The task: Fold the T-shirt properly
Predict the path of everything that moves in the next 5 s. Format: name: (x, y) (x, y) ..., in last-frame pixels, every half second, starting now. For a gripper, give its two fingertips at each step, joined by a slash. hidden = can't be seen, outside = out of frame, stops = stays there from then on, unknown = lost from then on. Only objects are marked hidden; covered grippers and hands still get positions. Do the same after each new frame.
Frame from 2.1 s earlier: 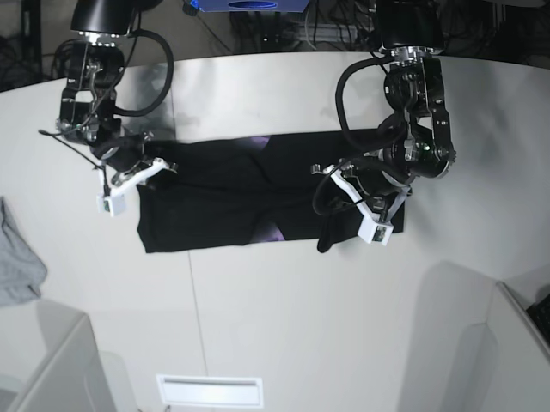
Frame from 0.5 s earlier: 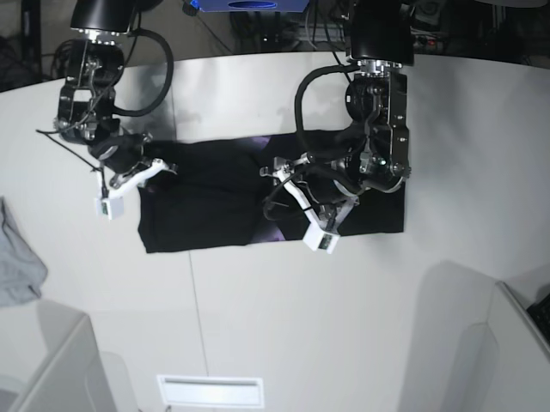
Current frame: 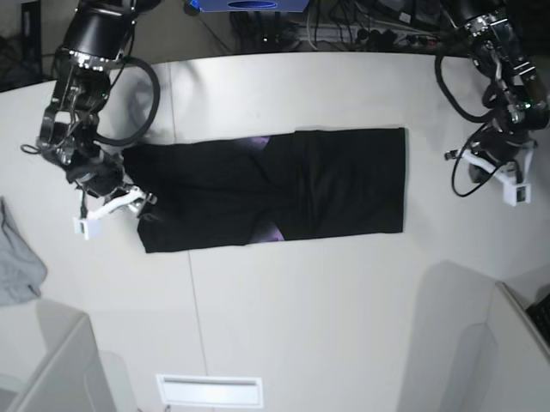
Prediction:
black T-shirt with sun print: (271, 188) (271, 188) (271, 188) (271, 188) (271, 188) (271, 188) (270, 188) (273, 188) (302, 189) (322, 189) (334, 188)
robot's left gripper: (468, 182)/(468, 182) (460, 154)/(460, 154) (440, 172)/(440, 172) (440, 168)/(440, 168) (440, 166)/(440, 166) (438, 166)/(438, 166) (423, 170)/(423, 170) (391, 184)/(391, 184) (394, 183)/(394, 183) (394, 180)/(394, 180) (394, 177)/(394, 177)
robot's right gripper: (158, 224)/(136, 212) (155, 214)/(134, 202) (169, 213)/(150, 202) (157, 207)/(138, 197) (147, 213)/(134, 199) (182, 212)/(165, 202) (171, 203)/(169, 202) (172, 218)/(169, 218) (252, 214)/(248, 214) (302, 207)/(299, 208) (347, 198)/(344, 198)

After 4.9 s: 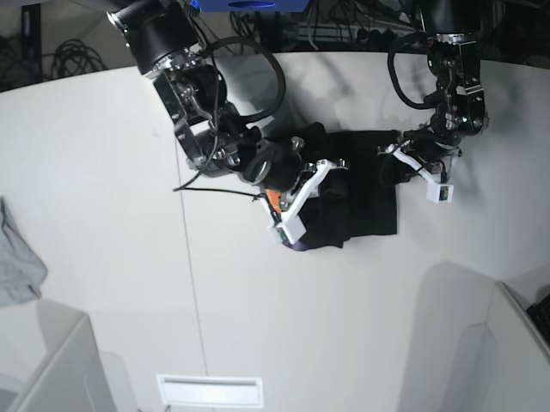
black T-shirt with sun print: (333, 188) (336, 189) (339, 188) (339, 188) (339, 187) (340, 186) (342, 185) stops
robot's left gripper: (394, 178)/(394, 178) (397, 175)/(397, 175) (396, 173)/(396, 173) (419, 161)/(419, 161) (478, 131)/(478, 131) (488, 122)/(488, 122) (488, 122)/(488, 122) (489, 122)/(489, 122) (461, 127)/(461, 127) (447, 176)/(419, 181) (400, 185)/(373, 195)
robot's right gripper: (341, 201)/(337, 201) (351, 209)/(348, 209) (372, 209)/(368, 210) (367, 206)/(363, 206) (369, 200)/(366, 200) (380, 203)/(359, 205) (407, 179)/(385, 187) (450, 186)/(429, 203) (312, 225)/(311, 225) (245, 196)/(245, 196) (243, 189)/(243, 189)

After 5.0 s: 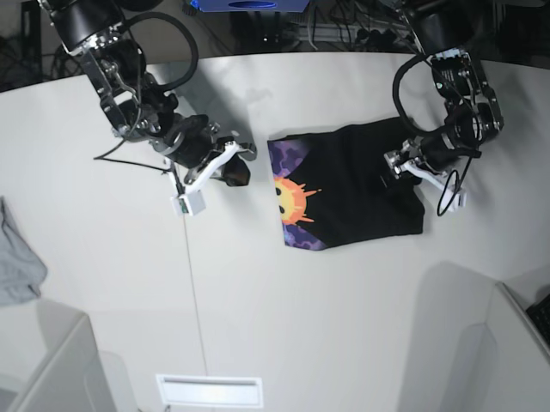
black T-shirt with sun print: (345, 184) (338, 184) (339, 181) (324, 172) (327, 164) (312, 170) (288, 171) (268, 170) (269, 172) (275, 184) (276, 186)
robot's left gripper: (400, 185)/(373, 195) (361, 191)/(354, 193) (361, 198)/(355, 196) (331, 194)/(326, 187) (324, 193)/(323, 185) (307, 188)/(307, 180) (266, 188)/(266, 180) (259, 187)/(259, 179) (261, 209)/(261, 186) (262, 257)/(264, 218) (254, 306)/(242, 263)
robot's right gripper: (243, 189)/(243, 189) (181, 194)/(181, 194) (103, 166)/(103, 166) (91, 134)/(91, 134) (97, 117)/(97, 117) (91, 116)/(91, 116) (90, 118)/(90, 118) (92, 118)/(91, 118) (92, 118)/(92, 118) (113, 135)/(113, 135) (108, 150)/(108, 149)

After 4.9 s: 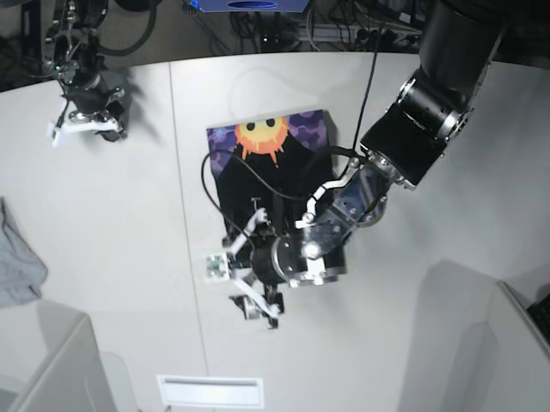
robot's left gripper: (233, 287)/(228, 244) (358, 220)/(358, 220) (370, 169)/(370, 169) (334, 170)/(334, 169) (359, 195)/(358, 195) (387, 165)/(387, 164) (391, 94)/(391, 94) (389, 49)/(388, 49) outside outside (368, 2)/(368, 2)
robot's right gripper: (111, 144)/(111, 144) (158, 163)/(158, 163) (210, 151)/(210, 151) (217, 137)/(217, 137) (188, 155)/(187, 155) (141, 163)/(141, 163) (114, 116)/(114, 117) (107, 62)/(107, 62) (121, 4)/(121, 4) outside (202, 5)/(202, 5)

